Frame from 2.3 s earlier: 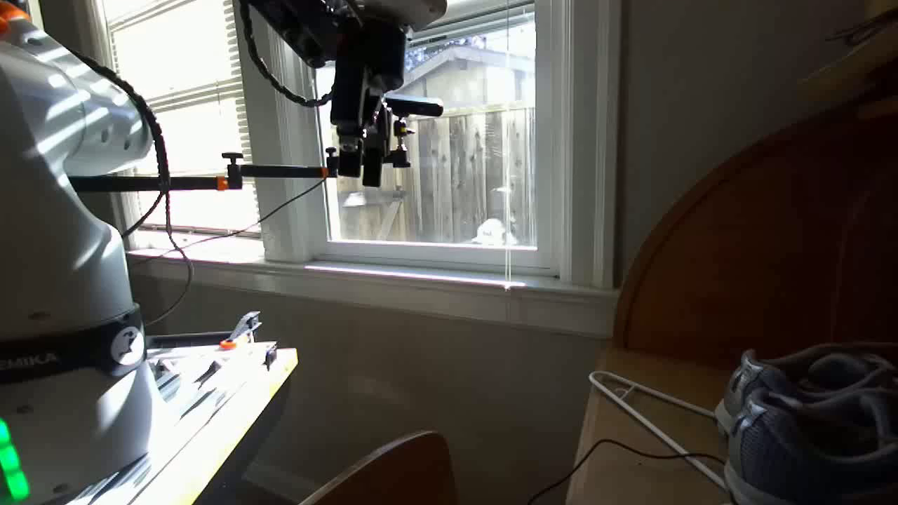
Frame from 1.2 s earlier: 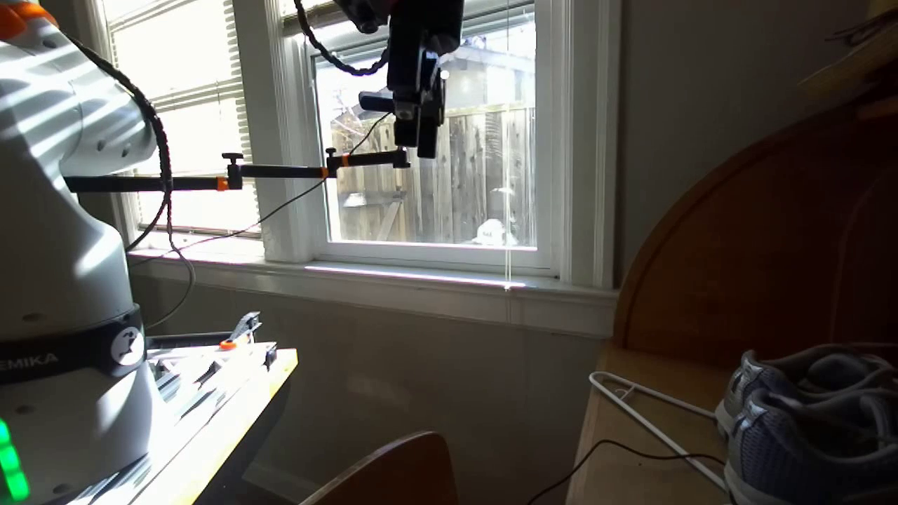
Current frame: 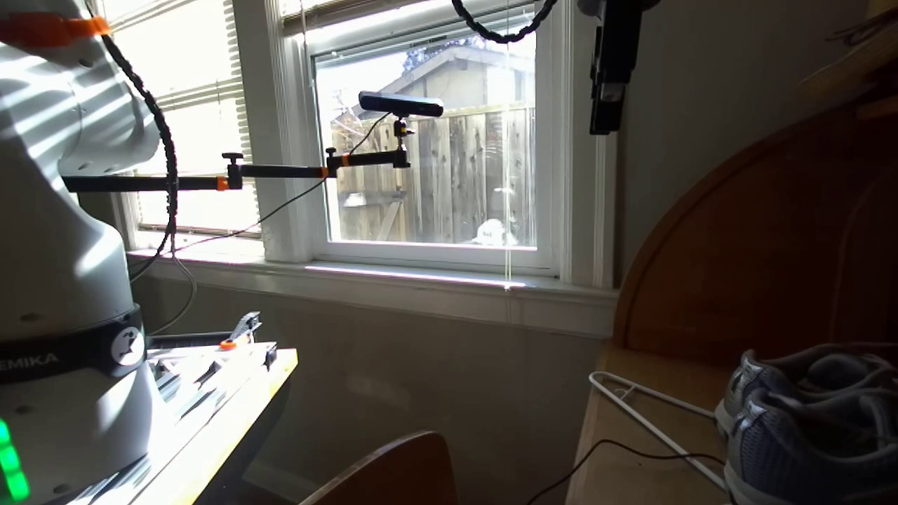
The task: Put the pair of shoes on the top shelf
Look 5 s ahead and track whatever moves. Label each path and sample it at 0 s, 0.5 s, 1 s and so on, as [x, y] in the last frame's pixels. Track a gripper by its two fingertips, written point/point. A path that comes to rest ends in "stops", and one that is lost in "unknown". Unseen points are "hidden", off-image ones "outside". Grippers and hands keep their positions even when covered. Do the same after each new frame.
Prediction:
black robot gripper: [606, 130]/[599, 135] [634, 141]/[622, 143] [706, 186]/[686, 178] [760, 239]/[731, 219] [779, 266]/[745, 241] [803, 317]/[763, 282] [831, 393]/[785, 343] [842, 429]/[796, 379] [850, 444]/[810, 401] [843, 430]/[819, 403] [837, 414]/[824, 400]

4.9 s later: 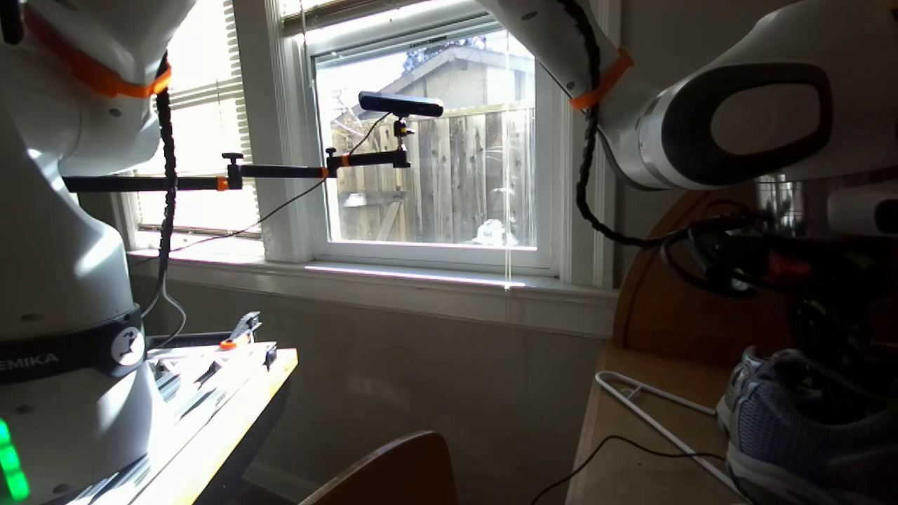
grey-blue running shoe: [835, 445] [827, 434] [795, 404] [734, 368] [671, 276] hidden hidden hidden hidden hidden hidden
grey-blue running shoe: [822, 404] [817, 395] [780, 368] [712, 343] [651, 268] hidden hidden hidden hidden hidden hidden
black robot gripper: [839, 419]/[826, 404] [826, 398]/[815, 385] [755, 346]/[748, 337] [661, 310]/[656, 302] [593, 222]/[589, 217] outside outside outside outside outside outside

